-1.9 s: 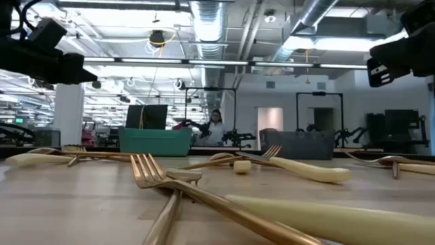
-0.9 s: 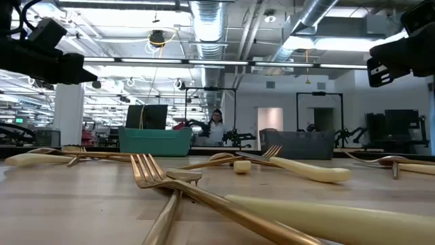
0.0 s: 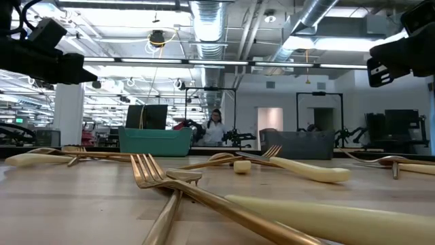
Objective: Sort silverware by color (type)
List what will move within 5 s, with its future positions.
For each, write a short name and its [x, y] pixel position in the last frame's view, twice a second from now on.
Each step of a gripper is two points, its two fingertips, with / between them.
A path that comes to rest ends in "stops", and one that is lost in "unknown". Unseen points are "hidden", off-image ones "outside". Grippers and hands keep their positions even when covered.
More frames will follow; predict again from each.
robot's left gripper: [96, 79]/[96, 79] [96, 79]/[96, 79] [96, 79]/[96, 79] [96, 79]/[96, 79] [101, 73]/[101, 73] [105, 72]/[105, 72] [107, 78]/[107, 78] [109, 76]/[109, 76] [105, 78]/[105, 78] [117, 87]/[119, 83] [127, 89]/[129, 86]
robot's right gripper: [372, 54]/[370, 55] [370, 55]/[368, 56] [367, 56]/[365, 57] [355, 64]/[354, 66] [325, 70]/[325, 72] [307, 83]/[310, 89] [310, 100]/[315, 99] [324, 122]/[327, 125] [369, 139]/[370, 140] outside outside

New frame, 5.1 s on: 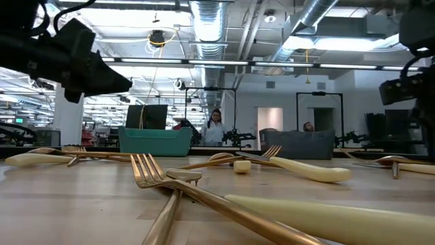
gold fork: [391, 161] [359, 135] [327, 109] [295, 84] [263, 68] [255, 60] [254, 58] [252, 56] [247, 52] hidden [152, 111]
robot's left gripper: [129, 89]/[132, 86] [137, 92]/[141, 90] [155, 83]/[158, 80] [181, 67]/[187, 59] [242, 56]/[252, 50] [243, 55]/[253, 48] [244, 50]/[252, 44] [251, 47]/[252, 45] [242, 40]/[243, 40] [196, 52]/[196, 52] [158, 105]/[158, 105]
robot's right gripper: outside outside/[433, 170] [374, 135]/[374, 135] [285, 92]/[287, 92] [253, 76]/[254, 77] [252, 69]/[253, 70] [250, 67]/[251, 67] [249, 67]/[250, 68] [238, 59]/[239, 60] [234, 55]/[240, 60] [235, 61]/[241, 67]

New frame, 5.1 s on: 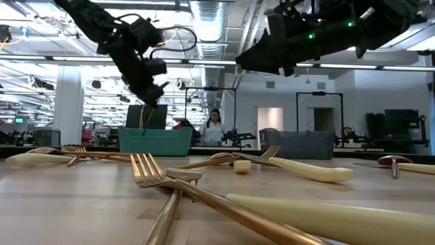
gold fork: [152, 111] [158, 127] [159, 137] stops
gold spoon: [395, 163] [395, 163] [395, 163] [395, 163] [395, 163] [395, 163] [395, 163] [395, 163] [395, 162] [394, 159] [384, 150]
robot's left gripper: [155, 109]/[155, 109] [163, 121]/[163, 121] [164, 119]/[166, 123] [190, 99]/[194, 97] [198, 83]/[201, 79] [195, 86]/[199, 83] [194, 88]/[198, 85] [192, 91]/[196, 89] stops
robot's right gripper: [235, 62]/[241, 67] [236, 65]/[242, 71] [240, 78]/[246, 84] [264, 110]/[271, 110] [271, 133]/[276, 135] [272, 166]/[278, 168] [279, 142]/[283, 145] [344, 152]/[345, 153] [389, 156]/[376, 154] [414, 184]/[397, 180] [382, 156]/[380, 155]

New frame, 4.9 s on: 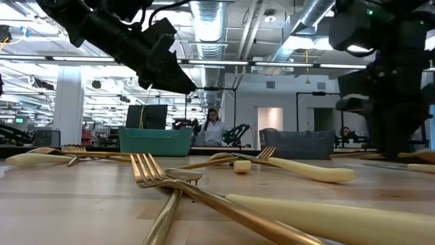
gold spoon: [393, 156] [324, 111] [315, 116] [311, 127] [305, 128] [307, 136] stops
robot's left gripper: [190, 93]/[195, 90] [189, 93]/[194, 91] [186, 97]/[191, 96] [185, 99]/[191, 98] [196, 103]/[203, 102] [196, 96]/[203, 96] [167, 82]/[174, 79] [137, 80]/[142, 75] [115, 128]/[120, 131] [93, 152]/[97, 158] [98, 155]/[98, 156]
robot's right gripper: [388, 159]/[385, 159] [311, 111]/[310, 109] [306, 117]/[306, 115] [306, 134]/[305, 132] [295, 131]/[294, 129] [287, 122]/[287, 111] [263, 78]/[263, 85] [241, 81]/[239, 89] [244, 92]/[239, 97] [237, 88]/[234, 94] [237, 88]/[234, 94]

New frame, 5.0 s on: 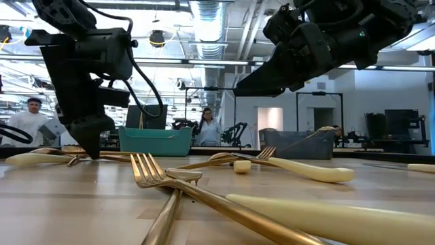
gold spoon: [80, 152] [107, 104] [134, 56] [160, 8] [165, 15] [165, 16] [170, 3] hidden hidden [190, 29] [247, 71]
robot's left gripper: [96, 156]/[97, 157] [141, 111]/[141, 111] [164, 47]/[165, 47] outside outside outside outside outside outside [199, 16]/[202, 15] [175, 71]/[182, 74]
robot's right gripper: [237, 88]/[234, 94] [227, 81]/[230, 88] [223, 68]/[226, 77] [224, 29]/[221, 45] [225, 49]/[223, 63] [225, 50]/[223, 64] [212, 2]/[208, 20] outside/[188, 12] outside/[188, 0] [203, 50]/[203, 51] [295, 86]/[295, 86]

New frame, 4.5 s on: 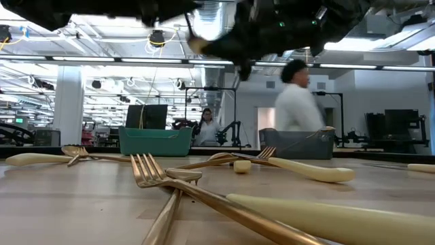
gold spoon: [190, 29] [247, 71] [304, 113] [314, 130] [312, 136] stops
robot's left gripper: [199, 16]/[202, 15] [175, 71]/[182, 74] [166, 88]/[173, 91] [166, 88]/[173, 91] [166, 89]/[172, 92] [166, 89]/[171, 93] [166, 95]/[172, 99] [179, 96]/[184, 99] [194, 80]/[198, 84] [196, 88]/[199, 90] [194, 93]/[196, 96]
robot's right gripper: [203, 50]/[203, 51] [295, 86]/[295, 86] [335, 103]/[335, 103] [332, 112]/[331, 110] [327, 116]/[329, 111] [332, 94]/[334, 94] [369, 115]/[370, 115] [414, 120]/[415, 120] [400, 131]/[403, 132] [423, 130]/[432, 128] [412, 170]/[431, 165]

